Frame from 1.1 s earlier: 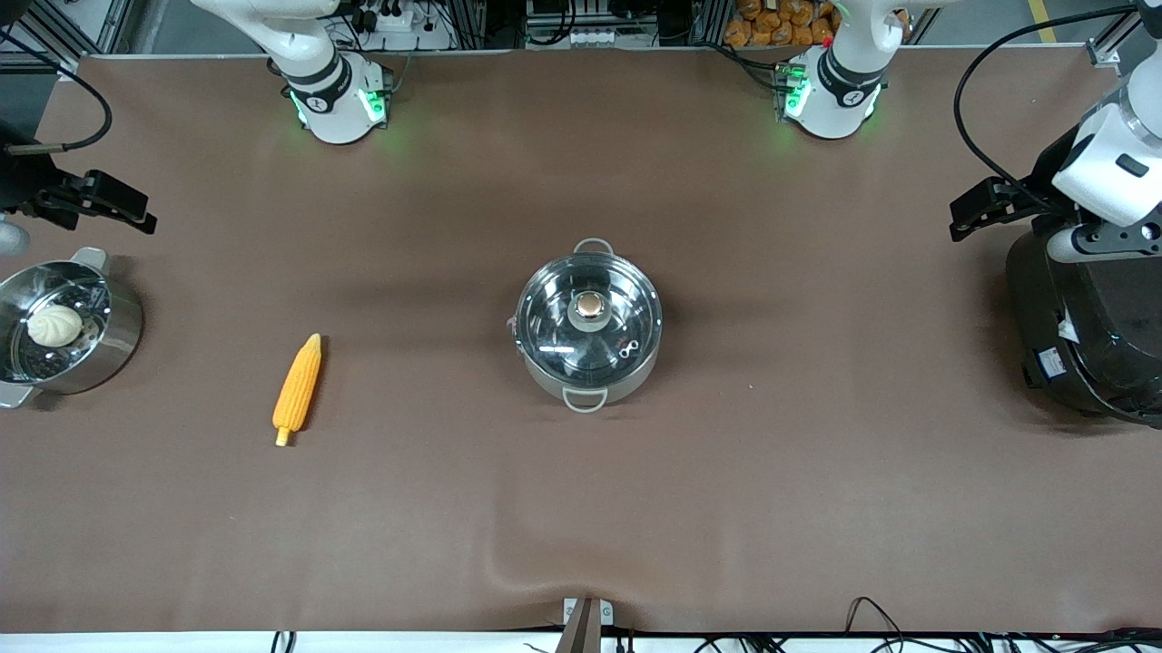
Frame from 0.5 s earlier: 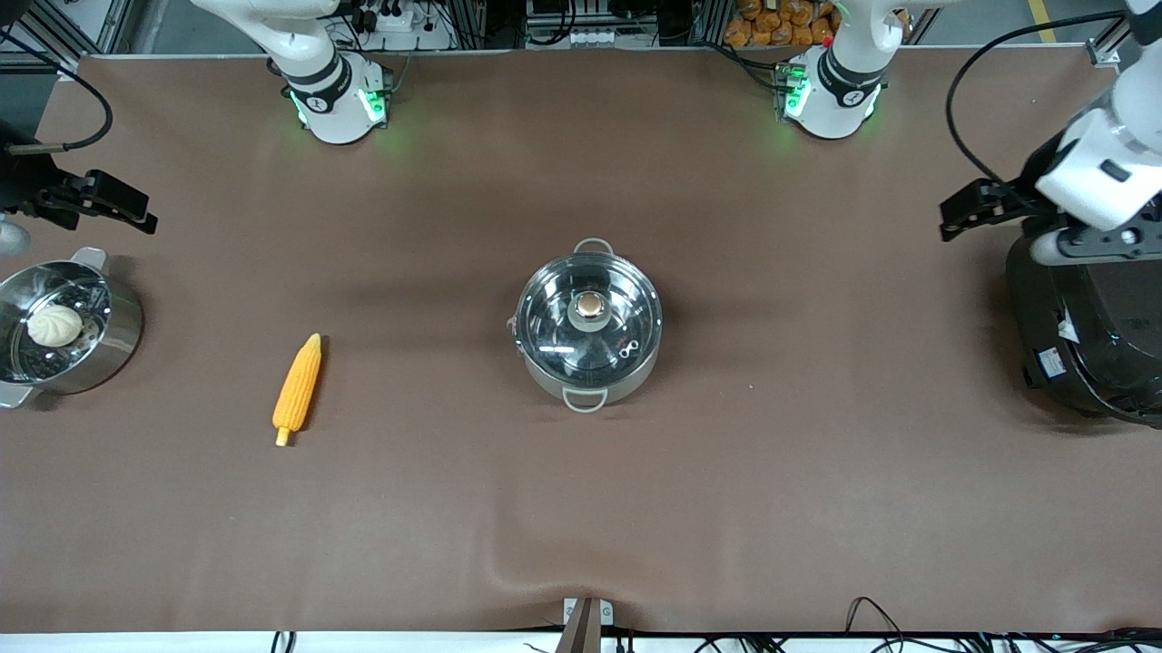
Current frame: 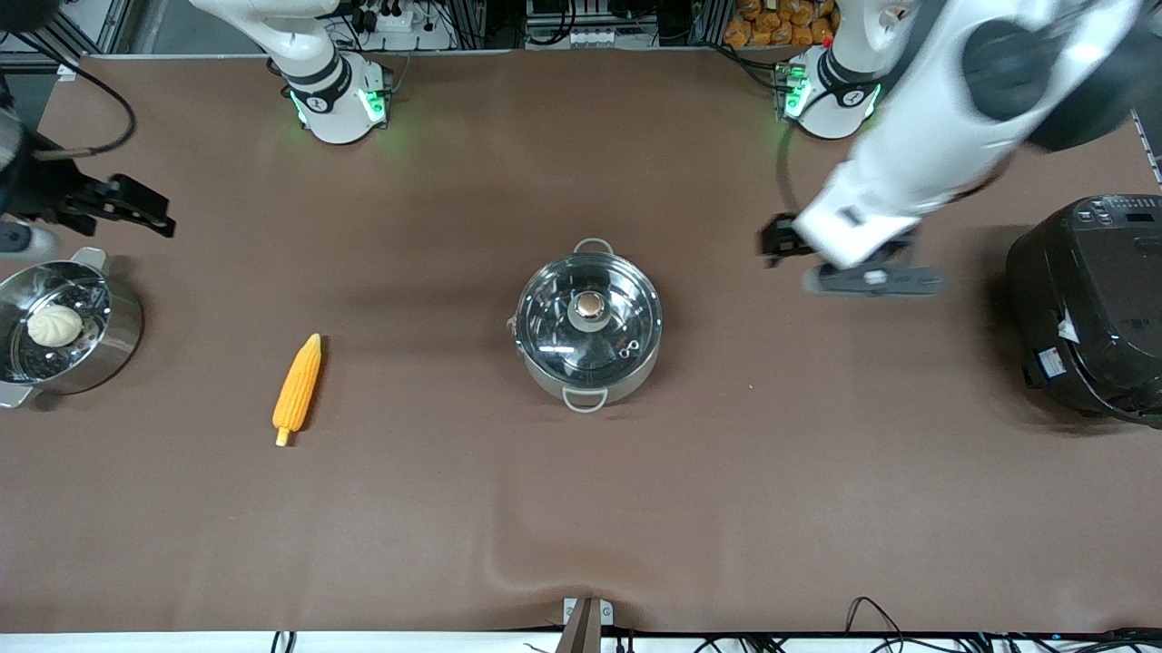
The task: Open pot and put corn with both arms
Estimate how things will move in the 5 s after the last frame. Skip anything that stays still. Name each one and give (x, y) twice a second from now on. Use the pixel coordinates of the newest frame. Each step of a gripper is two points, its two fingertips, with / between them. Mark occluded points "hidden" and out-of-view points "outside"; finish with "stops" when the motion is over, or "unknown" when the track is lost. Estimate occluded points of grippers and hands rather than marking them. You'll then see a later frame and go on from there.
yellow corn cob: (298, 388) (298, 388) (298, 388) (298, 388) (298, 388) (298, 388) (298, 388) (307, 381) (351, 360) (474, 330) (517, 328)
glass pot lid with knob: (588, 317) (588, 317) (588, 317) (588, 317) (588, 317) (588, 317) (606, 317) (678, 318) (791, 328) (839, 345) (841, 346)
robot's left gripper: (775, 262)/(843, 265) (630, 293)/(690, 286) (570, 311)/(625, 298) (567, 316)/(618, 304) (570, 318)/(611, 308) (576, 319)/(604, 313) (580, 319)/(607, 312) (659, 312)/(689, 303) (791, 331)/(824, 328) (837, 350)/(867, 349) (843, 352)/(870, 351)
robot's right gripper: (97, 229)/(170, 230) (140, 269)/(206, 270) (168, 337)/(226, 339) (236, 379)/(283, 383) (267, 382)/(309, 389) (280, 379)/(322, 385) (287, 380)/(319, 385) (294, 382)/(314, 383) (337, 354)/(358, 353) (475, 326)/(497, 323) (537, 334)/(558, 331)

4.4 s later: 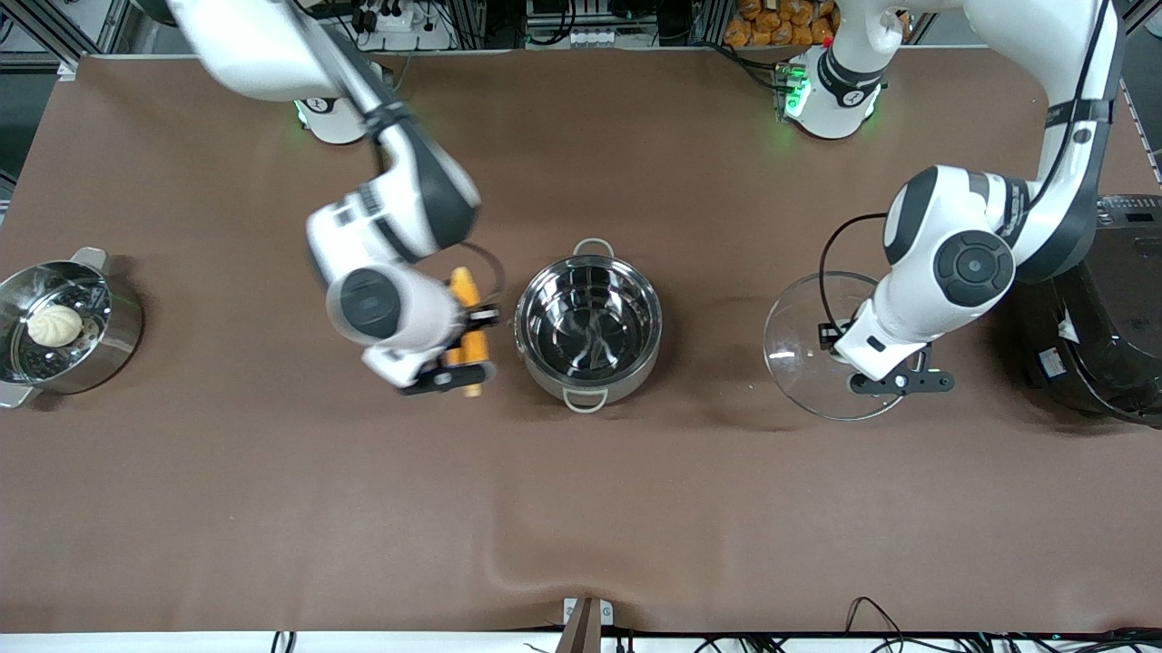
yellow corn cob: (468, 330) (512, 329) (555, 327) (572, 325) (580, 323) stops
robot's left gripper: (833, 349)/(864, 348) (844, 353)/(871, 352) (838, 351)/(865, 350) (836, 350)/(862, 349) (844, 360)/(894, 356) (920, 359)/(984, 350) (980, 313)/(1054, 300) (976, 290)/(1050, 279) (969, 271)/(1045, 264) (960, 254)/(1037, 249) (972, 238)/(1051, 232)
robot's right gripper: (457, 327)/(478, 324) (536, 333)/(557, 331) (551, 323)/(572, 321) (564, 315)/(585, 313) (571, 309)/(592, 308) (577, 306)/(597, 305) (563, 306)/(612, 304) (523, 324)/(577, 324) (377, 343)/(433, 335) (214, 316)/(271, 309) (138, 273)/(203, 269)

